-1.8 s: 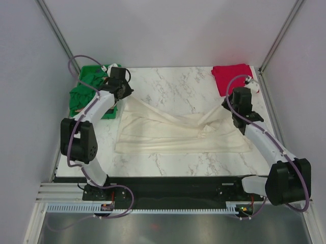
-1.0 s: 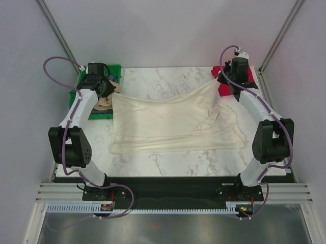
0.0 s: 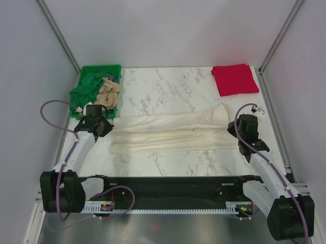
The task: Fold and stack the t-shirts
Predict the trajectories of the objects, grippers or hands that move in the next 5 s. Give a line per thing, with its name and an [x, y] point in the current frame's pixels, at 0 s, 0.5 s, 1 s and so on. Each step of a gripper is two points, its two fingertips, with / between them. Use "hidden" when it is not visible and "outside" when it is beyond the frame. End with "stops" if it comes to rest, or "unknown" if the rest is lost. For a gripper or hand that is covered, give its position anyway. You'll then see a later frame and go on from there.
cream t-shirt: [176, 132] [173, 131] [170, 130] [167, 125] [167, 120] [167, 118] [166, 117] [166, 117] [166, 117] [166, 118] [168, 122]
robot's left gripper: [110, 129]/[110, 128] [103, 132]/[111, 124] [126, 133]/[134, 129] [140, 150]/[147, 147] [160, 167]/[169, 165] [164, 156]/[175, 154] [132, 153]/[144, 148] [136, 163]/[146, 159] [141, 161]/[149, 158] [145, 162]/[145, 162] [153, 168]/[153, 168]
robot's right gripper: [230, 124]/[231, 124] [224, 124]/[233, 133] [203, 125]/[214, 132] [183, 94]/[193, 100] [167, 82]/[177, 86] [166, 82]/[176, 84] [180, 111]/[193, 112] [182, 162]/[192, 161] [181, 165]/[188, 165] [189, 165]/[189, 165] [198, 164]/[198, 164]

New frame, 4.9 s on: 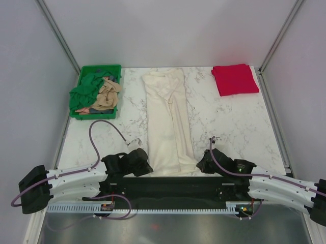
cream t-shirt: [168, 124] [167, 109] [166, 103] [166, 102] [166, 101] [166, 101] [166, 101] [166, 101] [166, 101] [166, 101] [166, 106]
robot's left gripper: [152, 169]/[152, 169] [149, 138]/[149, 138] [145, 113]/[145, 113] [145, 104]/[145, 104] [144, 100]/[150, 98] [138, 93]/[145, 89] [145, 130]/[153, 128] [145, 135]/[152, 132] [143, 135]/[150, 133] [149, 131]/[151, 130] [149, 132]/[149, 132]
robot's right gripper: [198, 165]/[198, 165] [191, 129]/[191, 129] [191, 105]/[191, 105] [187, 98]/[187, 98] [180, 93]/[189, 94] [185, 92]/[198, 94] [183, 123]/[195, 125] [187, 128]/[188, 128] [187, 128]/[187, 128] [186, 128]/[186, 128] [189, 132]/[189, 132]

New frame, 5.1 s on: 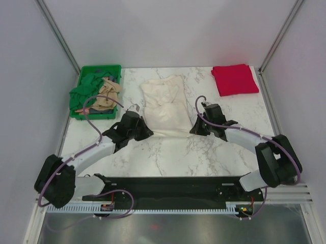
cream t-shirt: [166, 108] [167, 125] [167, 123] [169, 123] [168, 121] [166, 116] [166, 115] [168, 114] [172, 120] stops
robot's left gripper: [152, 133]/[152, 133] [156, 152]/[156, 152] [155, 139]/[155, 139] [146, 126]/[146, 126] [142, 116]/[142, 116] [139, 111]/[142, 109] [144, 102]/[153, 99] [156, 134]/[162, 133] [148, 134]/[154, 133] [160, 119]/[166, 118] [160, 124]/[166, 123]
robot's right gripper: [191, 132]/[191, 132] [199, 139]/[199, 139] [201, 125]/[201, 125] [192, 111]/[192, 111] [182, 100]/[182, 100] [174, 94]/[182, 95] [179, 95]/[190, 97] [175, 124]/[178, 125] [173, 134]/[182, 135] [177, 118]/[186, 119] [186, 123]/[194, 126]

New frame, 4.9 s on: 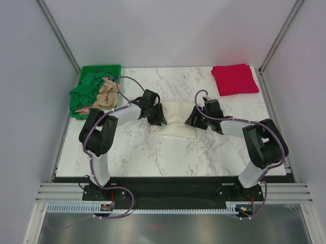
cream t-shirt: [174, 119] [174, 119] [174, 119] [174, 119] [175, 119] [192, 108] [213, 96] [226, 79] [229, 74] [232, 76] [234, 77]
robot's left gripper: [161, 124]/[166, 123] [148, 102]/[158, 101] [119, 130]/[130, 128] [112, 133]/[123, 131] [111, 133]/[122, 131] [111, 133]/[122, 131] [112, 134]/[123, 132] [113, 134]/[123, 133] [113, 134]/[123, 133] [110, 134]/[120, 131] [110, 133]/[120, 130]
robot's right gripper: [186, 123]/[194, 126] [189, 113]/[203, 117] [189, 108]/[201, 113] [189, 105]/[199, 109] [193, 111]/[193, 111] [206, 92]/[206, 92] [227, 77]/[227, 77] [237, 56]/[237, 56] [239, 52]/[239, 52] [243, 60]/[259, 60] [256, 57]/[272, 62]

